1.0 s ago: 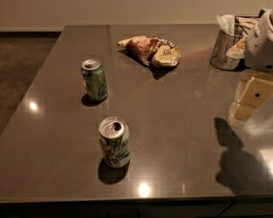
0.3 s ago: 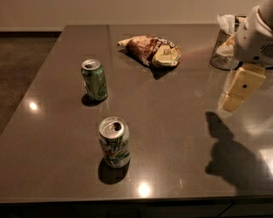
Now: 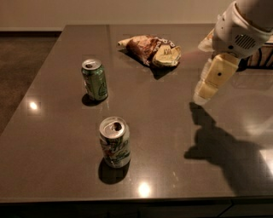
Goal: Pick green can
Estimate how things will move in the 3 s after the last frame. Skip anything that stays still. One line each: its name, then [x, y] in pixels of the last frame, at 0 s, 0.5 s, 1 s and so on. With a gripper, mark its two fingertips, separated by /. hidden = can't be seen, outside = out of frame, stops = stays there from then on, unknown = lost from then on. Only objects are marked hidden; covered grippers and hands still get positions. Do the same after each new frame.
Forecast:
robot gripper: [199, 102]/[199, 90] [161, 91]/[163, 79] [123, 88]/[127, 76] [103, 90]/[108, 78] [93, 89]/[98, 77] [88, 85]/[94, 74] [84, 82]/[89, 72]

